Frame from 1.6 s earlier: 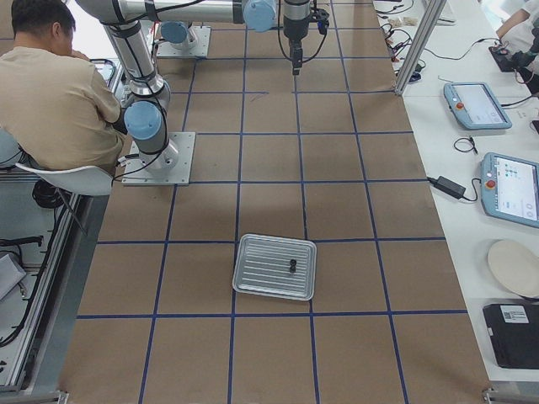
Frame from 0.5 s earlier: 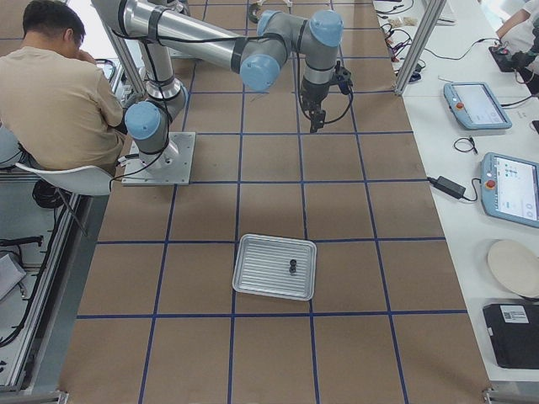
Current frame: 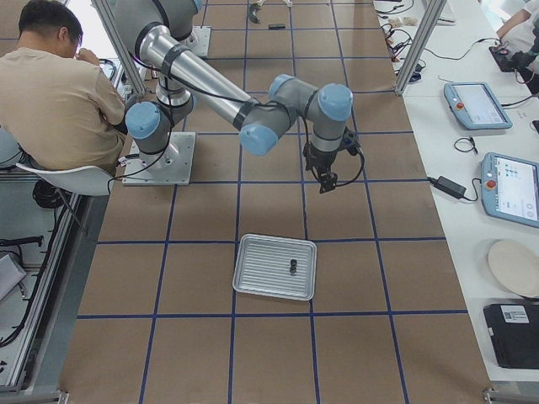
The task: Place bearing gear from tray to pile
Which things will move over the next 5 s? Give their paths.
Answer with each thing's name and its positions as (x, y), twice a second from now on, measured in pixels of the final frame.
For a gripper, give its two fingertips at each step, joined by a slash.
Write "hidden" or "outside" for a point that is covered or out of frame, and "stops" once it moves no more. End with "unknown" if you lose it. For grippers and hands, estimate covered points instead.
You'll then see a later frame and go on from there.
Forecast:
small black bearing gear: (293, 263) (293, 263) (293, 263) (293, 263) (293, 263) (293, 262) (294, 261) (297, 233) (292, 175) (287, 117) (280, 102)
robot's right gripper: (309, 172)/(322, 193) (302, 232)/(317, 253) (291, 244)/(307, 265) (289, 248)/(304, 267) (290, 252)/(302, 267) (291, 259)/(296, 266) (291, 259)/(295, 264) (295, 227)/(298, 232) (294, 169)/(297, 174) (286, 112)/(287, 116) (272, 85)/(272, 89)

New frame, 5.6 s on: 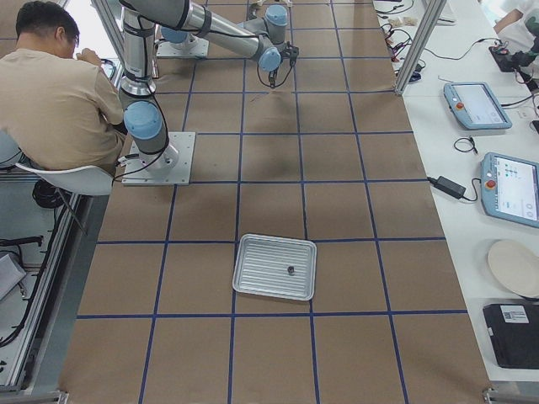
small black bearing gear: (271, 84) hidden hidden hidden (268, 82) (268, 82) (268, 82) (268, 82) (276, 66) hidden hidden
small black bearing gear: (291, 269) (291, 269) (291, 269) (291, 269) (291, 269) (291, 269) (291, 269) (291, 269) (303, 223) (303, 176) (290, 134)
robot's left gripper: outside/(276, 2) outside/(275, 6) (274, 12)/(273, 23) (276, 37)/(274, 48) (277, 59)/(273, 70) (273, 73)/(269, 82) (271, 77)/(267, 85) (270, 80)/(267, 84) (275, 70)/(273, 73) (288, 33)/(287, 36) (280, 13)/(280, 15)
robot's right gripper: (274, 79)/(273, 84) (294, 85)/(293, 101) (305, 133)/(309, 151) (302, 190)/(307, 212) (291, 238)/(297, 262) (292, 254)/(300, 275) (290, 262)/(296, 278) (291, 266)/(294, 272) (302, 230)/(304, 236) (312, 159)/(314, 164) (289, 102)/(290, 105)

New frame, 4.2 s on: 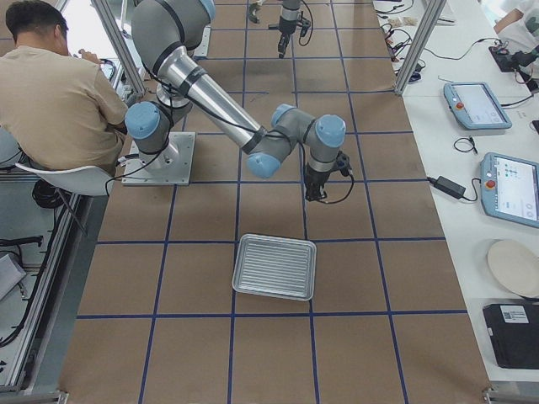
small black bearing gear: (310, 198) (297, 155) (284, 113) (275, 82) stops
robot's left gripper: (282, 54)/(281, 56) (287, 19)/(287, 22) (276, 10)/(276, 12) (275, 11)/(275, 13) (273, 13)/(273, 15) (275, 11)/(275, 16) (284, 14)/(284, 22) (287, 26)/(286, 35) (284, 47)/(281, 58) (281, 65)/(276, 76) (280, 73)/(275, 84)
robot's right gripper: (309, 193)/(311, 198) (304, 129)/(305, 133) (280, 85)/(280, 89) (275, 78)/(274, 81) (298, 72)/(296, 83) (315, 69)/(317, 85) (303, 52)/(306, 68) (295, 54)/(296, 71) stops

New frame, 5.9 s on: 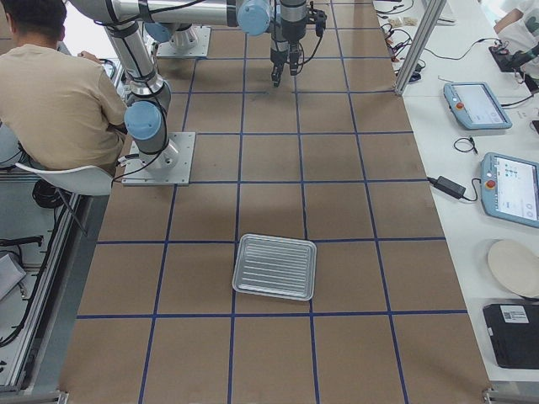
robot's left gripper: (277, 82)/(276, 85) (283, 69)/(282, 71) (290, 37)/(290, 40) (283, 16)/(283, 18) (276, 5)/(276, 7) (274, 8)/(274, 10) (273, 10)/(273, 12) (273, 8)/(273, 13) outside/(280, 7) outside/(288, 5) outside/(286, 9)

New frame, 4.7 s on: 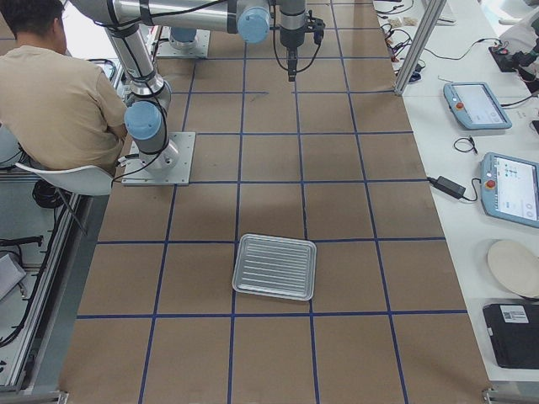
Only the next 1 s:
robot's left gripper: outside/(289, 6) outside/(284, 9) outside/(278, 10)

